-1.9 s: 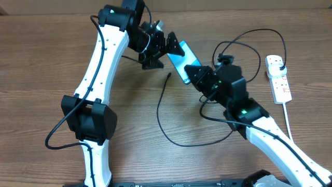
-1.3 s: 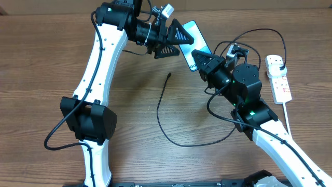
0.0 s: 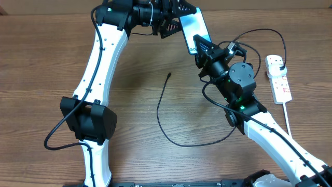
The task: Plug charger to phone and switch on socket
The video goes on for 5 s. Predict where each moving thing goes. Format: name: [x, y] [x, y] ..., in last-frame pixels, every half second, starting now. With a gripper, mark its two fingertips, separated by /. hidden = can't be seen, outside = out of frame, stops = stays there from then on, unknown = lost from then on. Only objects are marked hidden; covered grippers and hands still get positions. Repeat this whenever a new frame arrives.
blue-screen smartphone: [195, 31] [194, 30] [193, 29] [192, 28] [191, 27] [190, 26] [181, 32] [148, 40] [147, 49] [149, 56] [150, 66]
robot's left gripper: [184, 25]/[194, 9] [189, 23]/[196, 11] [189, 23]/[195, 13] [191, 26]/[195, 18] [191, 23]/[193, 21] [192, 22]/[192, 22] [183, 27]/[183, 27] [150, 37]/[150, 36] [150, 47]/[150, 47] [153, 56]/[153, 55] [156, 58]/[156, 58]
robot's right gripper: [196, 38]/[196, 38] [194, 38]/[194, 38] [193, 37]/[193, 37] [189, 37]/[189, 37] [190, 36]/[190, 36] [191, 34]/[190, 36] [188, 40]/[186, 47] [188, 54]/[192, 65] [185, 77]/[196, 89] [185, 90]/[200, 99] [186, 95]/[203, 102]

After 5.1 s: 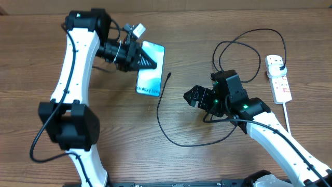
blue-screen smartphone: [150, 69] [136, 72] [136, 67] [136, 67] [136, 66] [136, 65] [136, 64] [136, 67] [135, 72] stops
robot's left gripper: [155, 65]/[155, 65] [141, 68]/[141, 67] [139, 62]/[139, 61] [139, 61]/[139, 61] [139, 61]/[139, 61] [139, 61]/[139, 61] [139, 61]/[139, 60] [138, 63]/[138, 63] [138, 69]/[138, 68] stops
robot's right gripper: [186, 96]/[204, 103] [187, 98]/[205, 105] [185, 94]/[201, 100] [178, 81]/[192, 87] [178, 80]/[190, 86] [178, 81]/[191, 87] [178, 81]/[191, 87] [176, 76]/[188, 82] [174, 74]/[181, 80] [172, 74]/[178, 80] [166, 78]/[172, 84]

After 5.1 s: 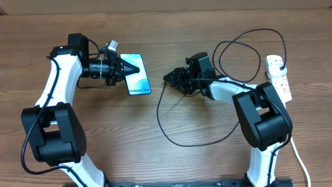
blue-screen smartphone: [136, 74] [136, 75] [137, 76] [138, 77] [139, 77] [140, 76] [141, 74] [142, 70] [142, 65] [141, 58] [145, 50]
black charger cable plug: [169, 75] [169, 75] [169, 75] [169, 75] [169, 75] [174, 73] [181, 70] [177, 77] [167, 91] [157, 88] [152, 83]
robot's left gripper: [139, 70]/[139, 70] [139, 71]/[139, 71] [139, 72]/[139, 72] [141, 73]/[142, 73] [143, 73]/[143, 73] [142, 74]/[143, 74] [144, 71]/[144, 71] [146, 64]/[146, 64] [145, 60]/[145, 60] [145, 52]/[145, 52] [149, 45]/[149, 45]
robot's right gripper: [166, 78]/[172, 83] [167, 76]/[172, 80] [165, 77]/[169, 81] [166, 78]/[169, 81] [167, 78]/[168, 79] [169, 80]/[169, 80] [182, 74]/[182, 74] [186, 86]/[186, 86] [166, 102]/[166, 102] [156, 94]/[156, 94] [152, 90]/[152, 90]

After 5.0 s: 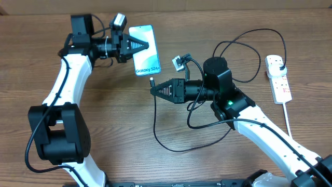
blue-screen smartphone: [145, 50] [147, 47] [148, 44] stops
black charger cable plug: [152, 83] [153, 77] [154, 73] [153, 72] [153, 72] [153, 73] [153, 74] [153, 73] [153, 72] stops
robot's left gripper: [149, 45]/[149, 45] [152, 39]/[152, 39] stops
robot's right gripper: [152, 90]/[152, 90] [154, 87]/[154, 87] [154, 81]/[154, 81] [153, 80]/[153, 80] [153, 81]/[153, 81] [153, 81]/[153, 81] [153, 82]/[153, 82] [153, 81]/[153, 81] [153, 80]/[153, 80] [153, 79]/[153, 79] [150, 76]/[150, 76]

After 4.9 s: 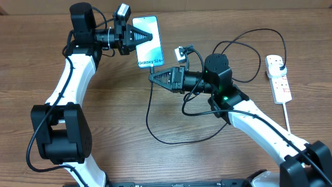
blue-screen smartphone: [148, 42] [148, 42] [148, 42] [151, 43] [151, 42] [154, 43] [154, 43] [156, 43] [157, 43] [158, 43] [154, 46]
black charger cable plug: [152, 69] [150, 72] [156, 73] [156, 72] [156, 72] [157, 72] [157, 72] [159, 72] [161, 71] [161, 72] [157, 76]
robot's left gripper: [152, 37]/[152, 37] [152, 37]/[152, 37] [152, 37]/[152, 37] [155, 38]/[155, 38] [155, 37]/[155, 37] [158, 38]/[158, 38] [158, 38]/[158, 38] [160, 38]/[160, 38] [162, 38]/[162, 38] [162, 38]/[162, 38] [157, 40]/[157, 40]
robot's right gripper: [151, 77]/[151, 77] [151, 81]/[151, 81] [155, 81]/[155, 81] [156, 80]/[156, 80] [156, 79]/[156, 79] [156, 79]/[156, 79] [156, 79]/[156, 79] [158, 78]/[158, 78] [161, 77]/[161, 77] [162, 77]/[162, 77] [164, 72]/[166, 74]

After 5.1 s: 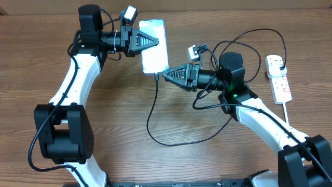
blue-screen smartphone: [154, 46] [150, 66] [146, 79] [144, 88] [142, 89] [139, 90] [137, 91] [138, 92] [142, 92] stops
black charger cable plug: [157, 76] [154, 92] [149, 104] [144, 111] [143, 112] [141, 112] [140, 113] [140, 113] [144, 114] stops
robot's left gripper: [157, 42]/[157, 42] [153, 63]/[153, 63] [147, 78]/[148, 78] [147, 86]/[147, 86] [142, 86]/[142, 86] [138, 88]/[142, 87] [136, 90]/[141, 88] [133, 92]/[141, 89] [130, 95]/[138, 93] [123, 95]/[131, 93] [114, 61]/[123, 59]
robot's right gripper: [164, 74]/[166, 76] [167, 84]/[171, 87] [173, 95]/[179, 98] [175, 96]/[182, 99] [176, 97]/[183, 99] [176, 96]/[183, 99] [176, 97]/[183, 99] [176, 97]/[184, 99] [177, 98]/[184, 101] [177, 100]/[184, 102] [189, 94]/[189, 94]

